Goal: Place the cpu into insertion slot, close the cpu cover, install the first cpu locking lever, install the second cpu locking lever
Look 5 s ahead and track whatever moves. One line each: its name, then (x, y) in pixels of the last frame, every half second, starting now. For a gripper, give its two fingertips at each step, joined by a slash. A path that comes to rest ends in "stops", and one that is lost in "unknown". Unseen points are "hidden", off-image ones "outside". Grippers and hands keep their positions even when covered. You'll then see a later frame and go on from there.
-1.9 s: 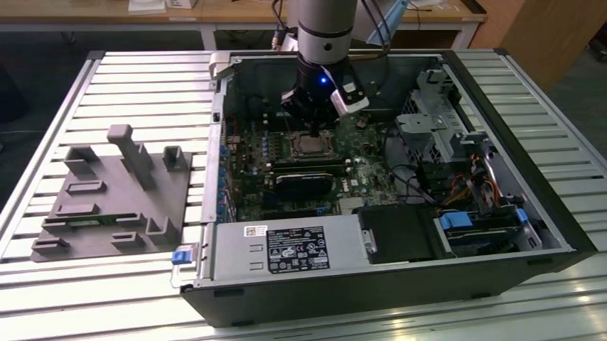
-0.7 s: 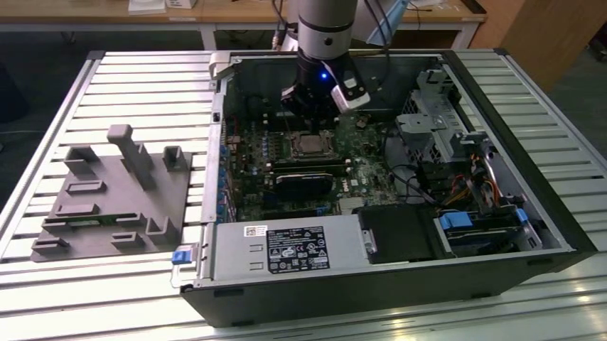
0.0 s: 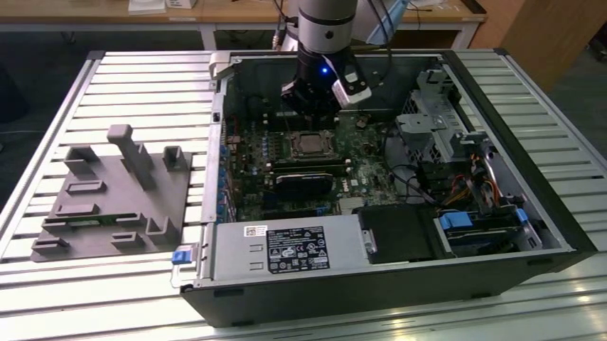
gripper: (315, 132)/(315, 132) (315, 131)/(315, 131) (315, 131)/(315, 131) (312, 131)/(312, 131) (309, 132)/(309, 132) (305, 132)/(304, 132) (299, 132)/(299, 132) (294, 133)/(293, 133) (287, 133)/(287, 133) (283, 132)/(282, 132) (280, 128)/(280, 128)

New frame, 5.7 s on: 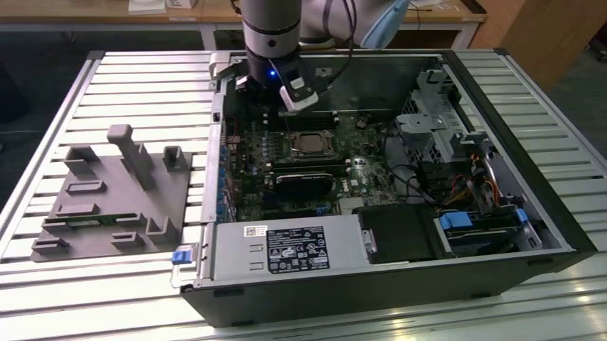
metal cpu locking lever: (286, 122) (286, 122) (286, 122) (292, 123) (297, 124) (302, 125) stops
gripper: (277, 121)/(277, 121) (276, 118)/(276, 118) (278, 118)/(277, 118) (286, 117)/(285, 117) (295, 117)/(295, 117) (299, 117)/(298, 117) (299, 117)/(298, 117) (300, 117)/(299, 117) (302, 118)/(301, 118) stops

